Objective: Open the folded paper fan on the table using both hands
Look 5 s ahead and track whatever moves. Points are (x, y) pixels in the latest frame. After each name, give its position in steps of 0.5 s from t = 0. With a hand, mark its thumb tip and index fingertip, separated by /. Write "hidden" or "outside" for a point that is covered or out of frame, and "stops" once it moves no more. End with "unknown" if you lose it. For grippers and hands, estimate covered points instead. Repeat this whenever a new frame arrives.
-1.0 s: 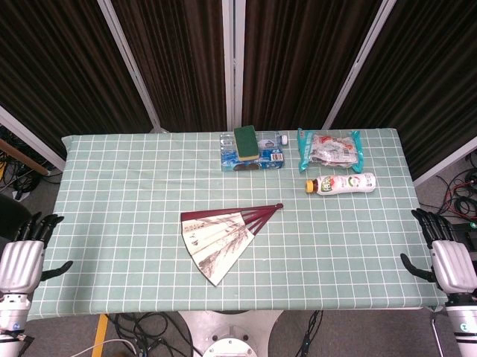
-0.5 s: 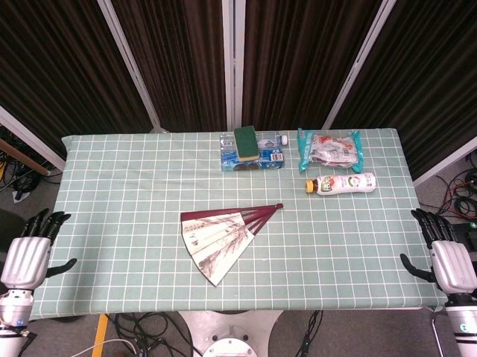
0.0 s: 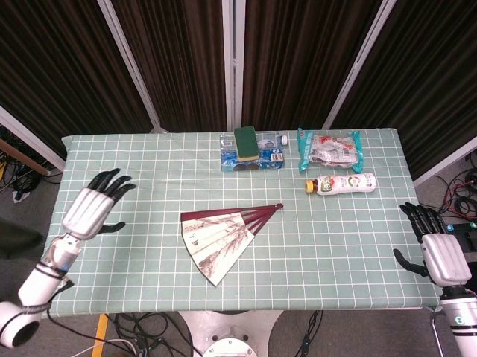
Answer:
paper folding fan with dark red ribs: (222, 238) (222, 238) (222, 238) (222, 238) (221, 240) (220, 245) (211, 243) (198, 237) (196, 217) (209, 212) (212, 215)
left robot hand: (124, 224)/(136, 186) (182, 219)/(197, 191) (211, 224)/(224, 200) (225, 221)/(235, 201) (227, 222)/(235, 206) (224, 222)/(229, 210) (213, 219)/(216, 209) (205, 215)/(206, 205) (200, 206)/(200, 196) (204, 207)/(204, 197) (206, 214)/(206, 203)
right robot hand: (394, 250)/(400, 206) (396, 250)/(403, 206) (400, 250)/(407, 206) (404, 250)/(411, 206) (406, 250)/(414, 206) (407, 251)/(416, 207) (404, 251)/(412, 207) (375, 252)/(376, 209) (324, 245)/(315, 210) (281, 228)/(270, 196) (264, 214)/(254, 186)

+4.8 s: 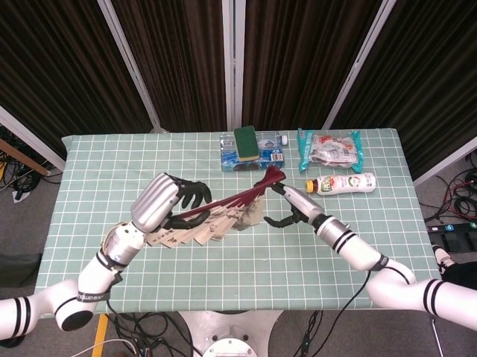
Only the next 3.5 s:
paper folding fan with dark red ribs: (212, 215) (210, 216) (212, 215) (219, 210) (231, 210) (232, 218) (227, 221) (234, 232)
left robot hand: (209, 213)/(209, 202) (203, 215)/(203, 205) (197, 218)/(197, 208) (196, 223)/(199, 215) (198, 232)/(206, 224) (205, 244)/(214, 233) (211, 254)/(225, 234) (196, 262)/(224, 220)
right robot hand: (265, 218)/(256, 186) (263, 208)/(252, 185) (266, 196)/(253, 181) (285, 186)/(278, 169) (299, 190)/(296, 171) (311, 206)/(307, 188) (325, 231)/(314, 198) (335, 231)/(329, 191)

